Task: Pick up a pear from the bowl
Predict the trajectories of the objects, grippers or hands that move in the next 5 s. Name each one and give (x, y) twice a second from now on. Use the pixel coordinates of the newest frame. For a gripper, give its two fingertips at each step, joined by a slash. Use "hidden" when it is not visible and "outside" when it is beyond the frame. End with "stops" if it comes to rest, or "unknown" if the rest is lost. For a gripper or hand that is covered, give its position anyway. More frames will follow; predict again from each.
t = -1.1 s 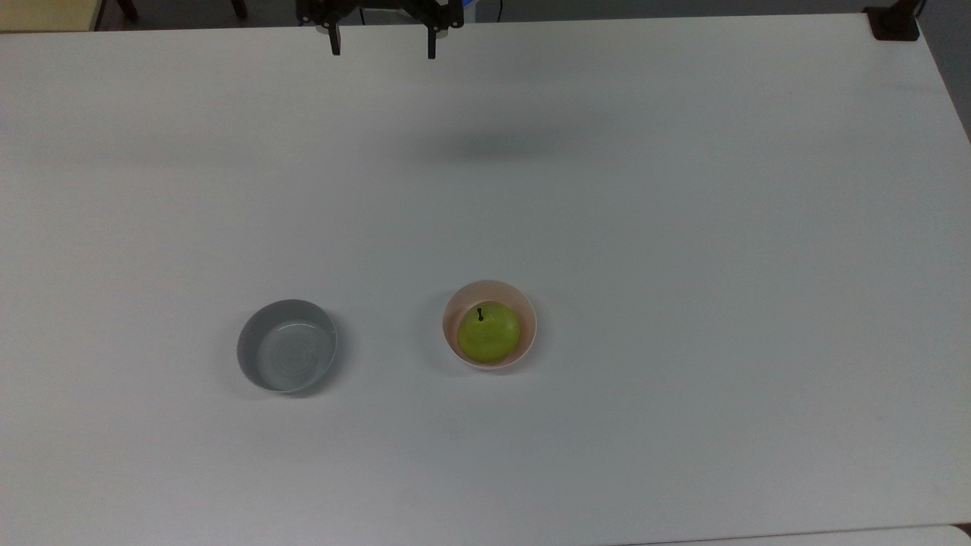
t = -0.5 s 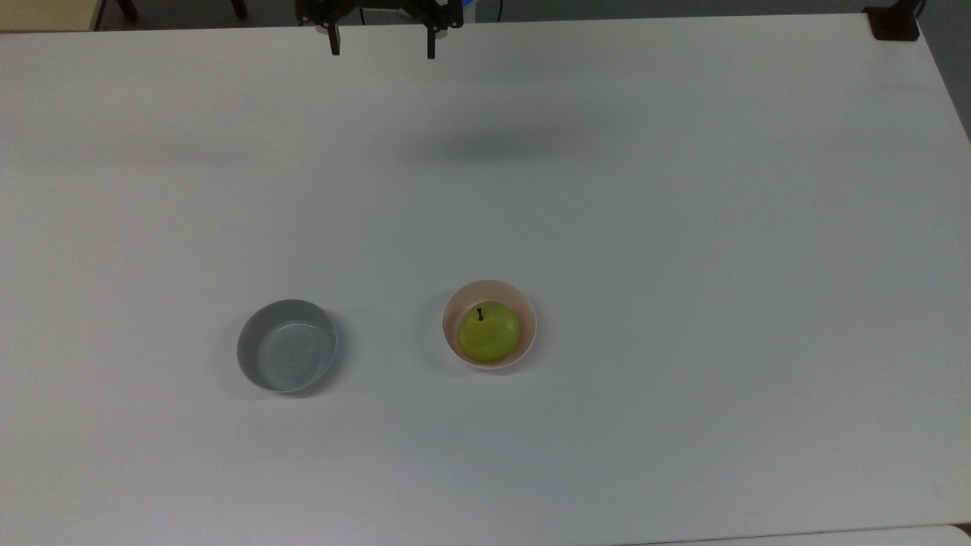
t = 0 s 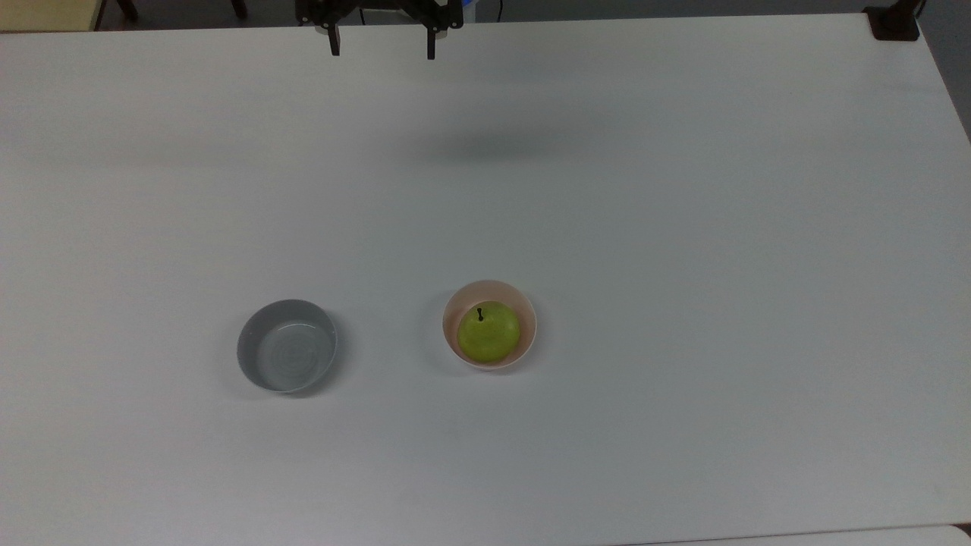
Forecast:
green pear: (489, 332) (489, 332) (489, 332) (489, 332) (489, 332) (489, 332) (489, 332) (489, 335) (489, 335) (487, 329) (464, 308)
gripper: (340, 50)/(426, 53) (341, 85)/(428, 88) (359, 140)/(443, 140) (389, 203)/(469, 200) (437, 288)/(511, 279) (455, 322)/(525, 311) (462, 327)/(515, 318) (471, 329)/(508, 323) (472, 329)/(508, 323) (469, 322)/(506, 317) (450, 293)/(489, 289)

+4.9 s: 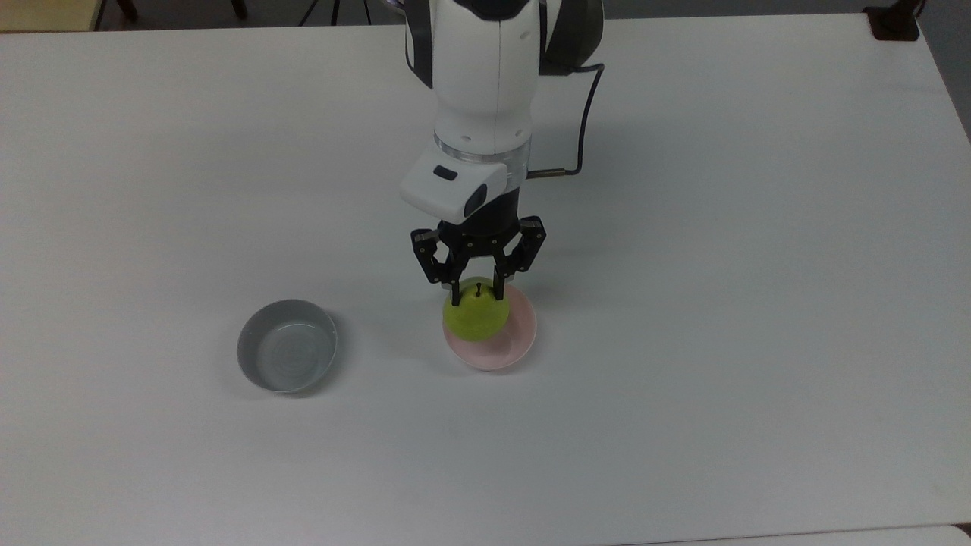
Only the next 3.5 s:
green pear: (476, 309) (425, 303) (359, 284) (327, 254) (316, 250) stops
gripper: (456, 300)/(495, 295) (403, 293)/(443, 291) (338, 277)/(376, 275) (305, 246)/(340, 243) (281, 237)/(342, 232) (281, 198)/(356, 191) (382, 113)/(464, 114) (371, 88)/(454, 90)

